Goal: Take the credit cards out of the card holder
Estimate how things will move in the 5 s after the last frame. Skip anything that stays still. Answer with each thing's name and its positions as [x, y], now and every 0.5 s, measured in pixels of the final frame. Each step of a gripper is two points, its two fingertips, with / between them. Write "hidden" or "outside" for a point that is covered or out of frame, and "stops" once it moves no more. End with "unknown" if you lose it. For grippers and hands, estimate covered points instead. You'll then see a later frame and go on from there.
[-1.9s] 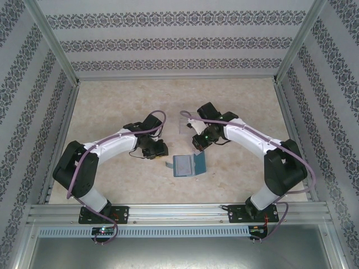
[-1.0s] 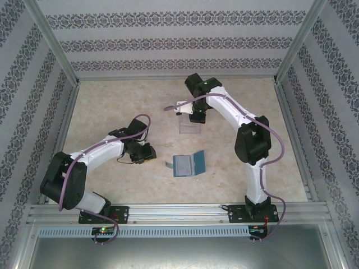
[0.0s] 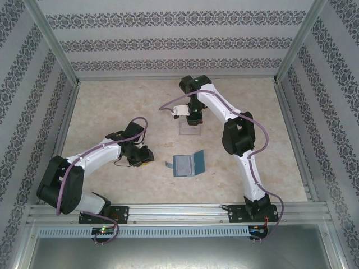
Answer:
pale pink credit card: [194, 123] [190, 131] [188, 133] [188, 134] [188, 134] [188, 134] [188, 134] [188, 134] hidden hidden hidden
robot's left gripper: [149, 162]/[154, 160] [149, 163]/[153, 162] [149, 163]/[153, 162] [150, 163]/[154, 162] [150, 163]/[154, 162] [154, 159]/[158, 157] [170, 157]/[173, 156] [174, 163]/[175, 163] [172, 166]/[172, 166] stops
robot's right gripper: [190, 125]/[190, 125] [187, 134]/[187, 134] [186, 131]/[186, 129] [188, 129]/[188, 127] [186, 128]/[186, 126] [183, 119]/[186, 116] [188, 138]/[190, 138] [186, 148]/[188, 148] [179, 159]/[183, 159] [177, 165]/[182, 165] [179, 165]/[186, 166]

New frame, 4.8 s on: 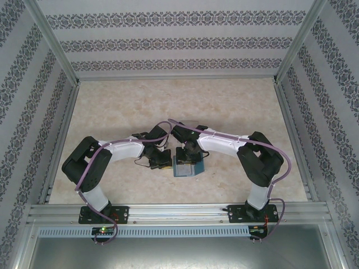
robot's left gripper: [172, 167]/[172, 167] [172, 167]/[172, 167] [172, 167]/[172, 167] [172, 167]/[172, 167] [172, 167]/[172, 167] [173, 164]/[173, 164] [175, 162]/[175, 162] [176, 160]/[176, 160] [179, 162]/[179, 162] [181, 162]/[181, 162] [183, 162]/[183, 162]
robot's right gripper: [179, 165]/[184, 165] [178, 166]/[187, 166] [178, 166]/[190, 166] [179, 166]/[191, 166] [182, 165]/[193, 164] [187, 164]/[195, 163] [192, 164]/[200, 163] [197, 164]/[208, 163] [200, 164]/[209, 162] [198, 160]/[204, 160] [188, 161]/[191, 161]

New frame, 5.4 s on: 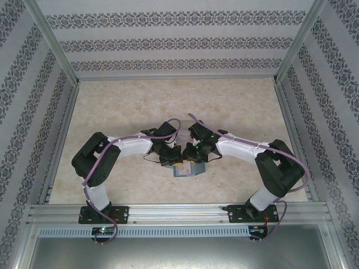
robot's right gripper: [183, 160]/[186, 161] [182, 161]/[187, 163] [181, 161]/[187, 163] [181, 161]/[186, 163] [182, 162]/[186, 163] [182, 162]/[188, 164] [185, 161]/[190, 163] stops

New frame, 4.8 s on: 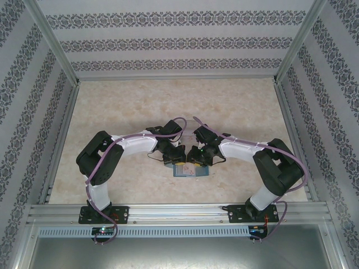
pale pink credit card: [188, 166] [188, 165] [188, 165] [188, 165] [189, 165] [195, 165] [196, 165] [195, 165] [195, 164] [196, 162] [198, 157]
robot's left gripper: [186, 164]/[186, 164] [185, 165]/[185, 165] [185, 165]/[185, 165] [185, 164]/[185, 164] [185, 165]/[185, 165] [185, 165]/[185, 165] [185, 165]/[185, 165] [185, 165]/[185, 165] [185, 165]/[185, 165] [186, 162]/[186, 162] [180, 158]/[180, 158]
robot's right gripper: [187, 163]/[192, 165] [190, 162]/[195, 164] [189, 163]/[194, 165] [189, 162]/[193, 163] [191, 162]/[192, 162] [199, 162]/[199, 162] [200, 161]/[200, 161] [193, 162]/[195, 162] [194, 163]/[194, 163] [195, 162]/[196, 162] [195, 154]/[195, 154]

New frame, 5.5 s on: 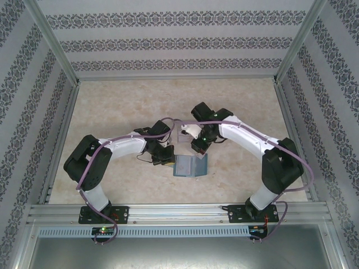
pale pink credit card: [200, 152] [196, 142] [192, 133] [189, 129] [188, 133] [188, 134] [188, 135] [188, 135] [188, 135] [188, 135] hidden
robot's left gripper: [175, 163]/[175, 163] [171, 162]/[171, 162] [169, 162]/[169, 162] [168, 160]/[168, 160] [167, 161]/[167, 161] [167, 161]/[167, 161] [168, 158]/[168, 158] [171, 153]/[171, 153] [176, 155]/[176, 155] [177, 157]/[177, 157] [177, 158]/[177, 158]
robot's right gripper: [194, 150]/[194, 150] [192, 142]/[192, 142] [189, 130]/[189, 130] [186, 128]/[186, 128] [186, 132]/[186, 132] [186, 131]/[186, 130] [189, 126]/[190, 124] [192, 135]/[193, 135] [186, 150]/[187, 150] [183, 157]/[186, 157] [179, 163]/[185, 164]

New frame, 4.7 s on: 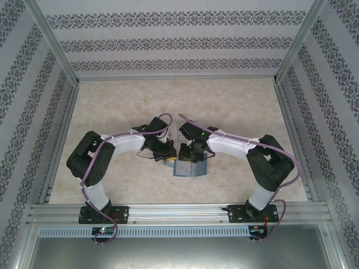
robot's right gripper: [180, 161]/[184, 162] [179, 164]/[185, 165] [181, 165]/[189, 166] [182, 165]/[192, 166] [182, 166]/[192, 167] [180, 164]/[186, 164] [181, 163]/[185, 163] [185, 163]/[191, 163] [190, 161]/[194, 160] [196, 161]/[199, 161] [200, 160]/[206, 159]

